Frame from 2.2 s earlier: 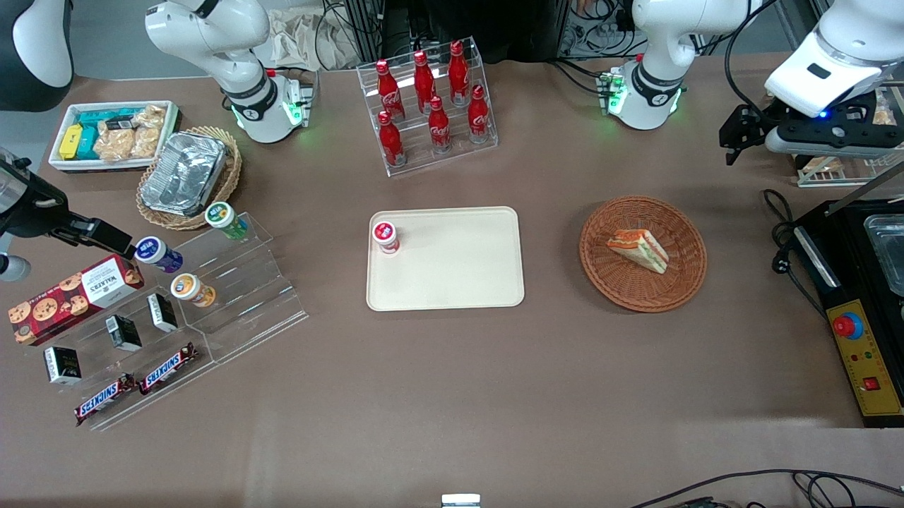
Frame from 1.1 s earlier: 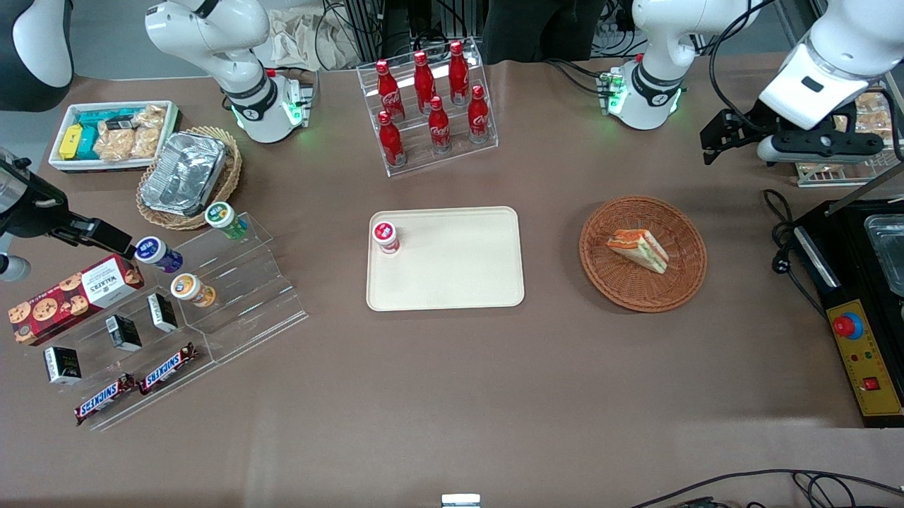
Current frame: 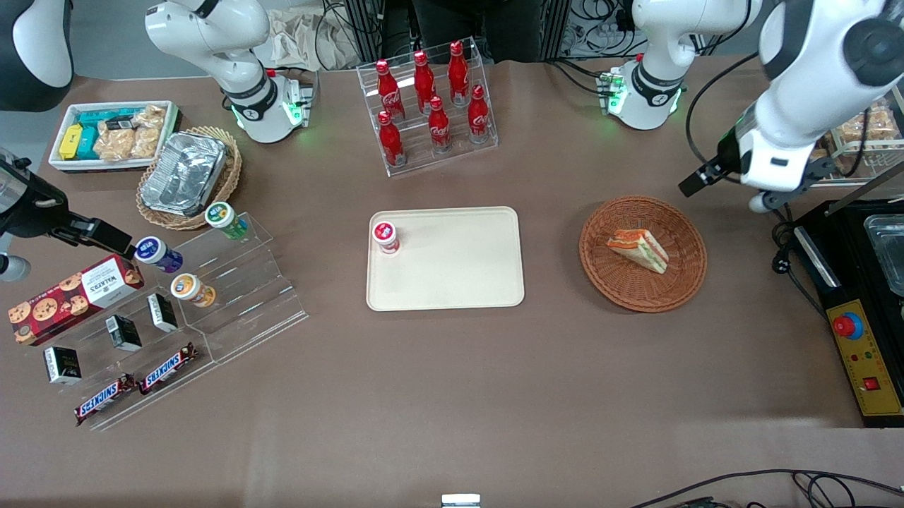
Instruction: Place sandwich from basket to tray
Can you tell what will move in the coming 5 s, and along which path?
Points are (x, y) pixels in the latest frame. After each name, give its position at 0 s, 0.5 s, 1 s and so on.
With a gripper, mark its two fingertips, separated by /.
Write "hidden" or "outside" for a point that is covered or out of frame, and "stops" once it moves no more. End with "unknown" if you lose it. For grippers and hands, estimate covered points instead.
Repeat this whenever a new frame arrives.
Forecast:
triangular sandwich: (638, 250) (638, 250) (638, 250) (638, 250) (638, 250) (638, 250) (638, 250) (641, 249) (652, 241) (633, 220) (576, 214)
gripper: (687, 192)/(725, 167) (665, 214)/(693, 186) (646, 234)/(667, 206) (642, 244)/(662, 215) (631, 250)/(650, 222) (630, 253)/(648, 225) (630, 259)/(648, 232) (635, 256)/(643, 245) (649, 238)/(655, 232) (625, 207)/(635, 203) (561, 197)/(571, 196)

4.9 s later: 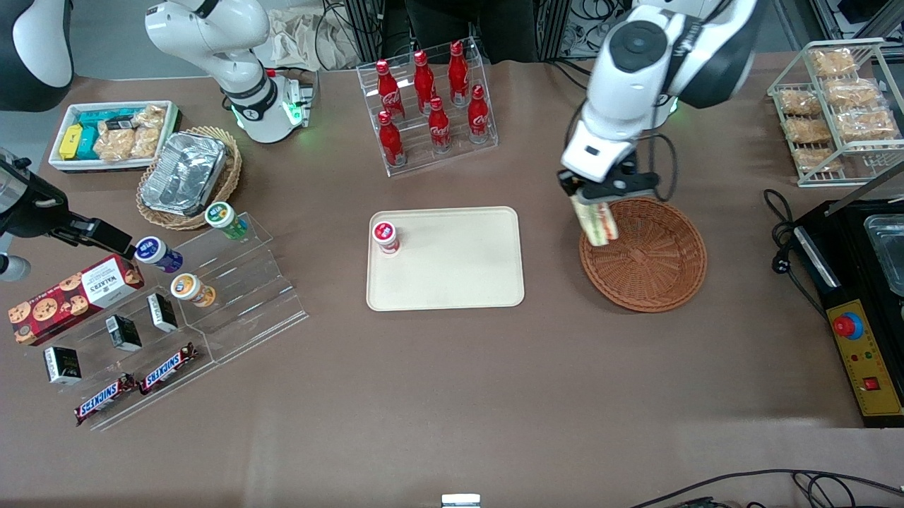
triangular sandwich: (593, 214) (531, 213) (513, 226) (496, 239) (499, 247) stops
gripper: (580, 199)/(590, 198) (521, 201)/(531, 201) (494, 221)/(502, 222) (488, 229)/(496, 230) (492, 238)/(501, 238) (491, 239)/(499, 240) (485, 239)/(505, 241) (482, 238)/(520, 240) (535, 228)/(582, 222) (615, 218)/(669, 213) (681, 209)/(736, 208)

